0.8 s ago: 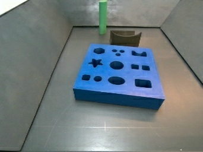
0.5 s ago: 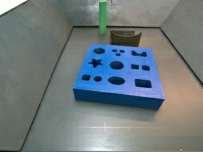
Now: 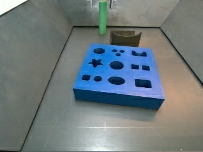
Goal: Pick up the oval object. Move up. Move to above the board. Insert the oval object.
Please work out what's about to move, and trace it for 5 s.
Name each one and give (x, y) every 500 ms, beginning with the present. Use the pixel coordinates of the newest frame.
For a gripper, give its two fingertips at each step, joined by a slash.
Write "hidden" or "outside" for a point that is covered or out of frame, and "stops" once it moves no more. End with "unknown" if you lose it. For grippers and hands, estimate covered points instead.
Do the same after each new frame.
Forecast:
green oval peg: (103, 17) (103, 17) (103, 17) (102, 17) (101, 17) (101, 15) (101, 14) hidden hidden hidden hidden
gripper: (110, 9)/(93, 9) (106, 13)/(91, 14) (106, 12)/(93, 15) (105, 11)/(99, 13) (105, 11)/(98, 12) (104, 11)/(98, 12) (104, 2)/(98, 3) outside outside outside outside

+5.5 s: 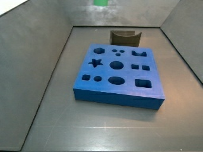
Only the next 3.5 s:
green oval peg: (101, 2) (100, 6) (102, 9) (113, 21) (121, 34) (121, 52) (118, 58) (115, 65)
gripper: outside outside outside outside (132, 28)/(114, 27) (132, 45)/(115, 44) (129, 48)/(113, 46) (123, 64)/(108, 62)

